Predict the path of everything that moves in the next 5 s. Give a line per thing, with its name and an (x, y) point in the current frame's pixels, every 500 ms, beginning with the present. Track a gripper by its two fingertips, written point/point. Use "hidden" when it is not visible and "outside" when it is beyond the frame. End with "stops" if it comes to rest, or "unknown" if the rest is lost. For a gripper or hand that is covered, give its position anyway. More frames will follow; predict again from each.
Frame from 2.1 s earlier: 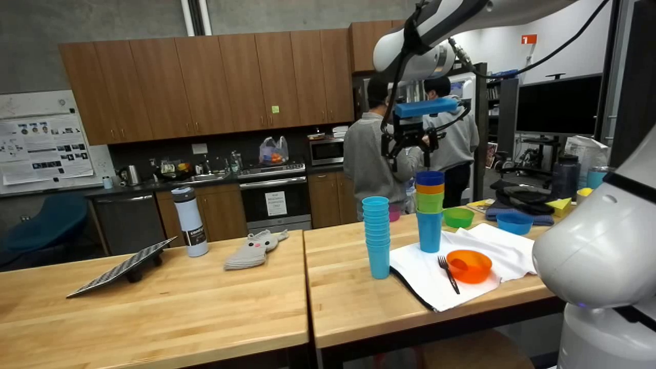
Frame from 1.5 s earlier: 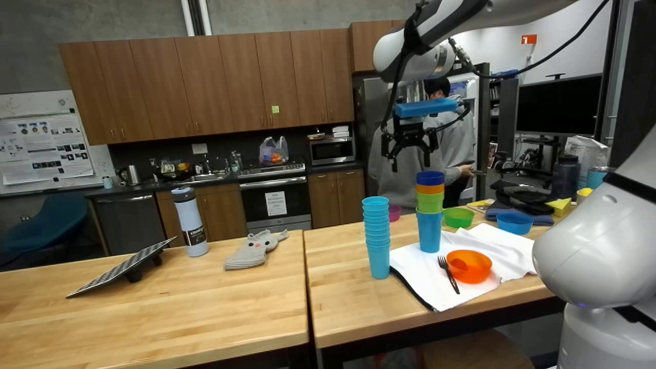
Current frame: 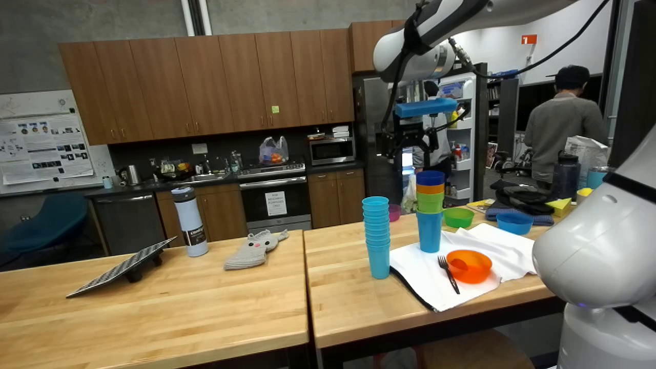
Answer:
gripper: (426, 169)/(396, 174) (426, 169)/(396, 174) (428, 164)/(398, 170) (430, 160)/(401, 166) (440, 158)/(410, 163) (454, 156)/(423, 159) (463, 155)/(433, 157) (477, 154)/(450, 156) (460, 154)/(439, 158) (466, 158)/(446, 163) (471, 160)/(451, 166)

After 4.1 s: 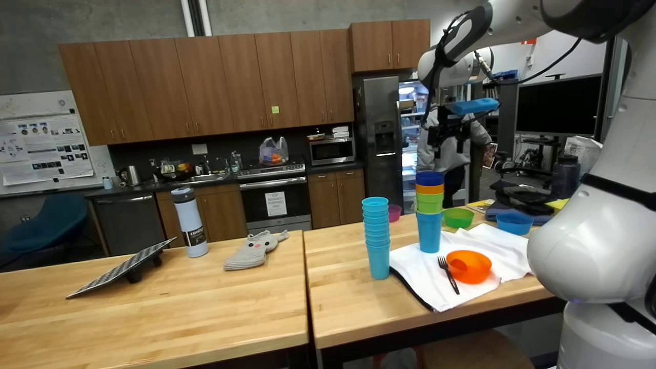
gripper: (459, 155)/(438, 160) (469, 159)/(448, 164) (471, 161)/(451, 167) (466, 166)/(447, 172) (465, 173)/(447, 179) (469, 174)/(451, 181) (464, 162)/(446, 169) (440, 154)/(422, 161) stops

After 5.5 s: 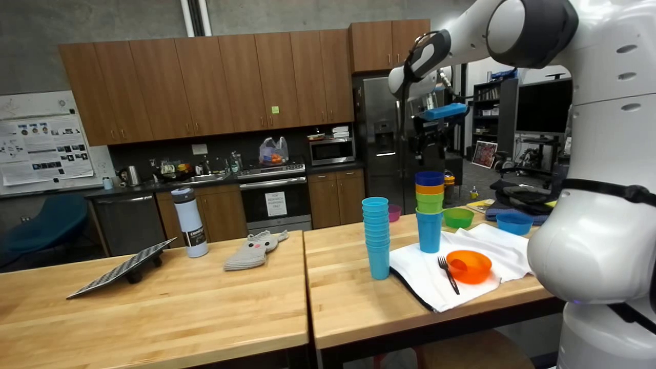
gripper: (442, 161)/(424, 167) (447, 158)/(428, 165) (459, 168)/(440, 174) (479, 173)/(457, 180) (474, 169)/(454, 176) (453, 166)/(435, 174) (454, 168)/(436, 176) (456, 168)/(437, 176) (454, 169)/(436, 177) (451, 172)/(434, 180) (445, 177)/(437, 181)

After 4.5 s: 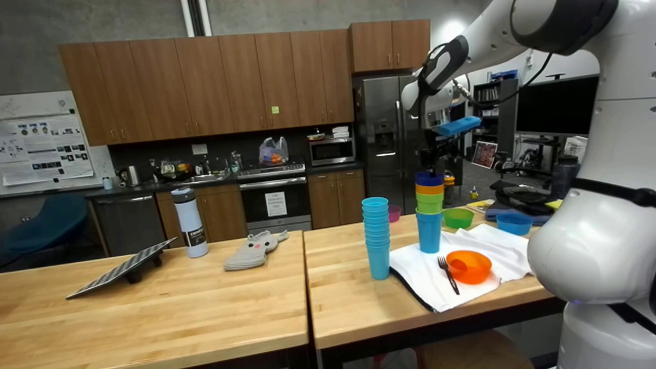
dark blue cup: (429, 194) (429, 194) (429, 193) (427, 192) (422, 191) (422, 190) (424, 186) (426, 180) (428, 173) (428, 164) (425, 153)
gripper: (452, 171)/(434, 180) (446, 177)/(437, 181) (441, 179)/(440, 179) (437, 178)/(436, 179) (430, 176)/(429, 176) (429, 173)/(428, 174) (432, 169)/(431, 170) (434, 164)/(433, 164) (436, 158)/(435, 158) (437, 148)/(436, 148) (434, 138)/(434, 138)

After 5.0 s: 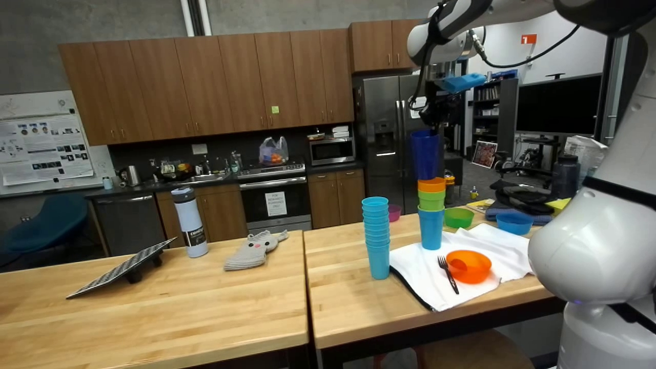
dark blue cup: (425, 153) (417, 152) (410, 153) (409, 160) (412, 150) (433, 139) (461, 150) (474, 174) (486, 194) (499, 208) (502, 211)
gripper: (434, 138)/(434, 138) (428, 130)/(427, 130) (416, 137)/(415, 137) (415, 145)/(414, 145) (416, 134)/(415, 134) (440, 115)/(439, 115) (474, 135)/(473, 136) (486, 158)/(485, 159) (496, 176)/(495, 177) (506, 190)/(505, 190) (513, 197)/(512, 197)

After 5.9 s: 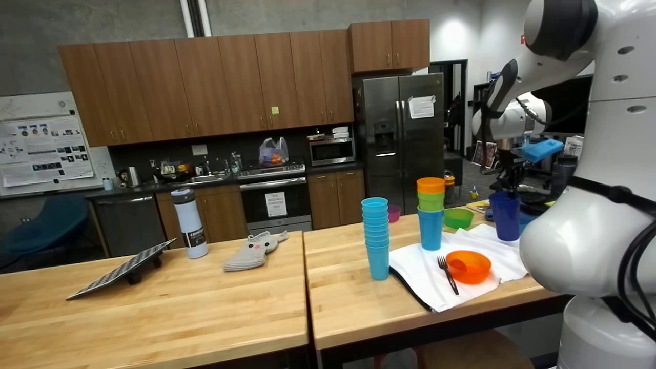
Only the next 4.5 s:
dark blue cup: (506, 215) (510, 219) (514, 220) (519, 222) stops
gripper: (513, 198)/(512, 198) (518, 201)/(517, 201) (522, 202)/(521, 203) (527, 202)/(522, 205) (528, 202)/(521, 205) (537, 185)/(522, 194) (524, 166)/(507, 178) (496, 166)/(474, 174) (489, 169)/(466, 173) (486, 171)/(463, 175)

